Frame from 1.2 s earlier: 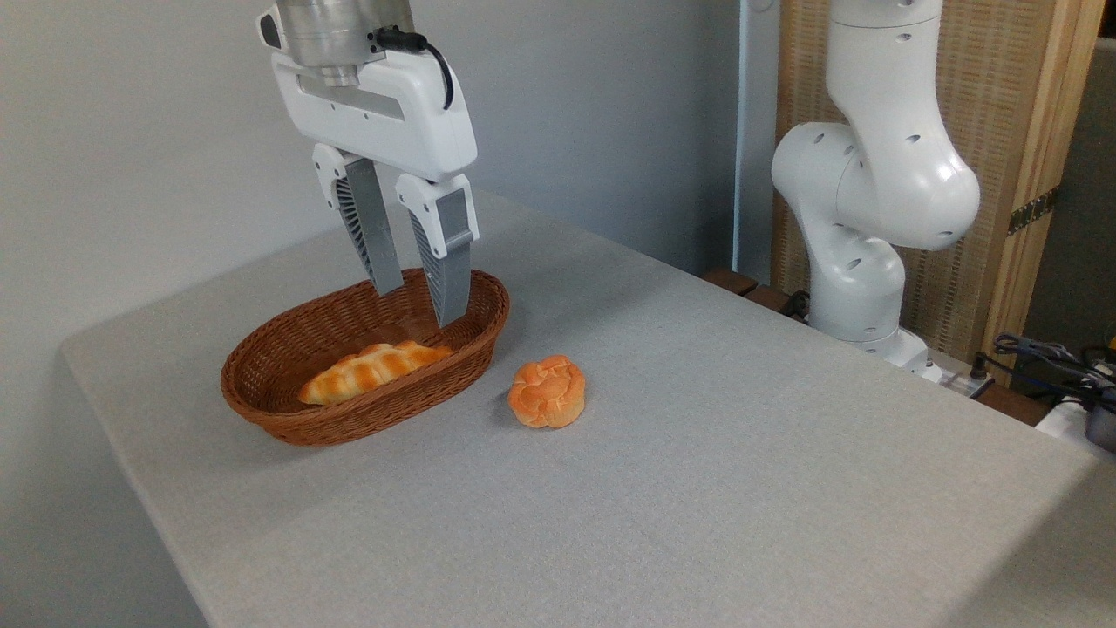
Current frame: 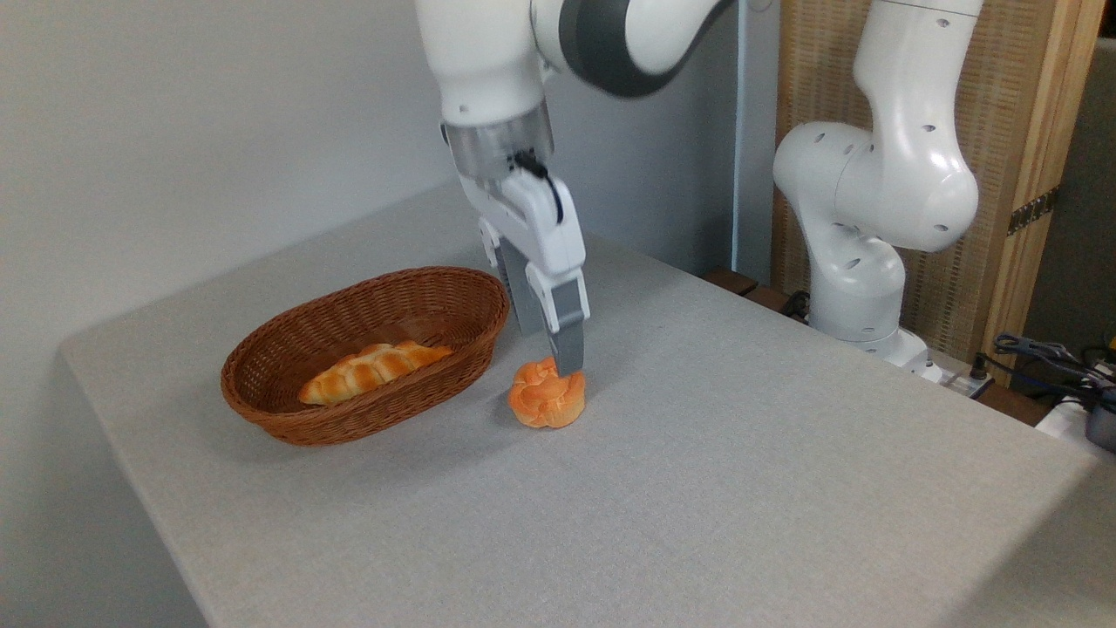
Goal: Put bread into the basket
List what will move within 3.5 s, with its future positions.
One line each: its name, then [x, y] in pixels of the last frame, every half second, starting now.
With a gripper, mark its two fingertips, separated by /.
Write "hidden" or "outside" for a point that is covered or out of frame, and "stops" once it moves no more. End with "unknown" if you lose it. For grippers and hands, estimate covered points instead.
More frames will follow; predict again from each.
round orange bread roll: [548, 392] [537, 383] [526, 373] [506, 354] [448, 302] [435, 304] [459, 314] [459, 314]
robot gripper: [532, 331]/[570, 372] [523, 341]/[554, 374] [513, 350]/[538, 377] [495, 348]/[513, 368] [440, 299]/[456, 313] [414, 303]/[430, 315] [398, 297]/[427, 323] [378, 284]/[422, 324]

